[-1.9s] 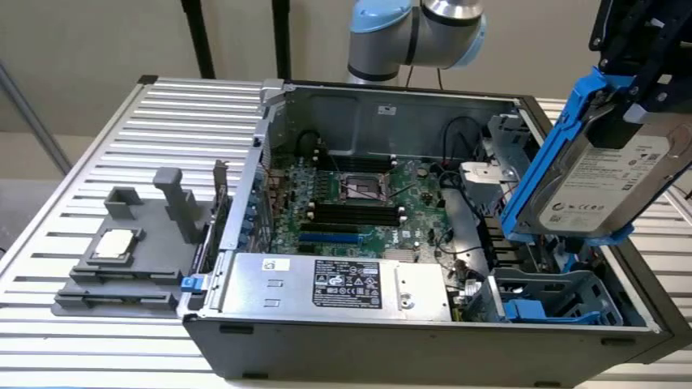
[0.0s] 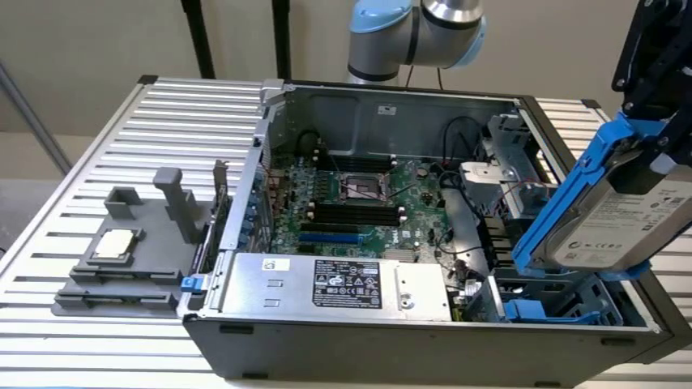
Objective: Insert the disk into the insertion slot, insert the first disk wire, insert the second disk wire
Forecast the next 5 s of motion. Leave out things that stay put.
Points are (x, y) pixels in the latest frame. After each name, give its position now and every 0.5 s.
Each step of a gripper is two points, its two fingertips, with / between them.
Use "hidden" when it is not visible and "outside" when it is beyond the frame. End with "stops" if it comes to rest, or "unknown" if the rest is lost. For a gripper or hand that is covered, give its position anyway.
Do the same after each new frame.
hard disk in blue caddy: (623, 212) (617, 218) (612, 225) (608, 229) (604, 231) (602, 233) stops
gripper: (608, 164)/(625, 187) (602, 173)/(618, 196) (597, 182)/(613, 204) (593, 190)/(607, 212) (589, 194)/(603, 216) (588, 194)/(603, 216) (587, 192)/(602, 214) (591, 198)/(605, 221) stops

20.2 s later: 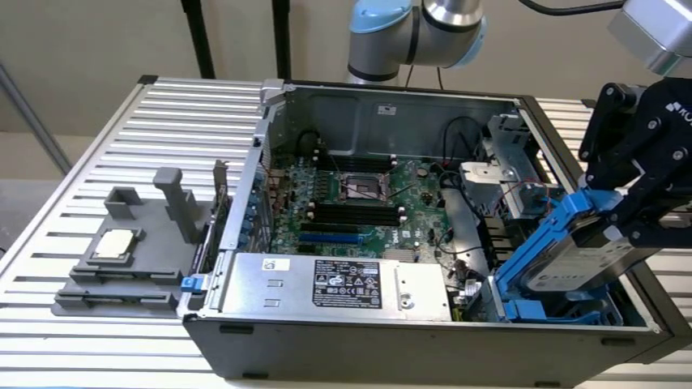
hard disk in blue caddy: (584, 252) (582, 254) (564, 273) (535, 303) stops
gripper: (575, 217)/(587, 241) (573, 219)/(585, 243) (571, 217)/(585, 245) (570, 215)/(586, 247) (570, 215)/(586, 247) (570, 215)/(586, 247) (570, 215)/(586, 247) (570, 215)/(587, 247) (588, 219)/(605, 251) (600, 226)/(617, 257) (605, 232)/(622, 263)

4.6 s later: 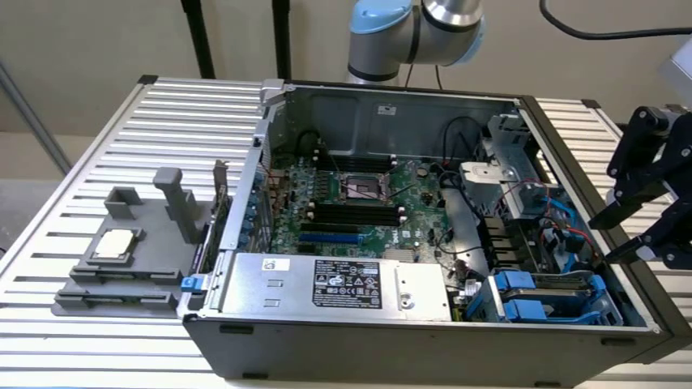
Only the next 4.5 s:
gripper: (602, 227)/(619, 258) (605, 233)/(622, 264) (600, 238)/(617, 269) (594, 238)/(614, 277) (588, 240)/(608, 278) (581, 239)/(599, 275) (571, 235)/(588, 270) (566, 235)/(582, 269) (560, 238)/(577, 272) (561, 245)/(578, 281)

